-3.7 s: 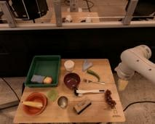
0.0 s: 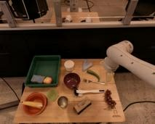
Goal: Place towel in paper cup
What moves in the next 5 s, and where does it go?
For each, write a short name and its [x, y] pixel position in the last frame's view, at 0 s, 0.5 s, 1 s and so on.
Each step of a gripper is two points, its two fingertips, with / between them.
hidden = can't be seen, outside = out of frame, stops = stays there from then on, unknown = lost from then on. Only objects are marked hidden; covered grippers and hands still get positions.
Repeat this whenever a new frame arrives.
robot's right gripper: [107, 81]/[101, 65] [105, 78]/[98, 63] [104, 76]/[97, 62] [102, 75]/[95, 61] [101, 74]/[94, 61] [100, 74]/[93, 61] [99, 74]/[92, 61] [98, 74]/[91, 61] [97, 73]/[90, 61] [97, 71]/[89, 60] [93, 68]/[84, 58]

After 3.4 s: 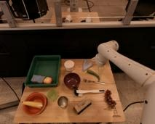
robot's right gripper: [99, 74]/[91, 61] [98, 73]/[90, 61] [97, 72]/[90, 60] [94, 69]/[85, 58] [92, 67]/[83, 58] [91, 67]/[82, 58] [90, 68]/[81, 59] [91, 69]/[82, 61] [90, 69]/[83, 63] [88, 67]/[86, 65] [87, 67]/[86, 66]

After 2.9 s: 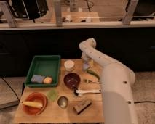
robot's right gripper: [91, 68]/[82, 59] [91, 68]/[82, 60] [90, 70]/[82, 62] [88, 67]/[85, 65] [87, 67]/[86, 66] [89, 65]/[88, 65] [90, 64]/[89, 63] [90, 63]/[89, 62] [90, 62]/[89, 61] [88, 61]/[88, 60] [86, 61]/[85, 60]

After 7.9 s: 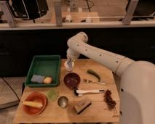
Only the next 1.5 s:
gray folded towel: [70, 63] [68, 62] [67, 62] [67, 61]
robot's right gripper: [70, 61]/[69, 60] [68, 61]/[67, 60] [67, 61]/[65, 60] [66, 62]/[65, 61]

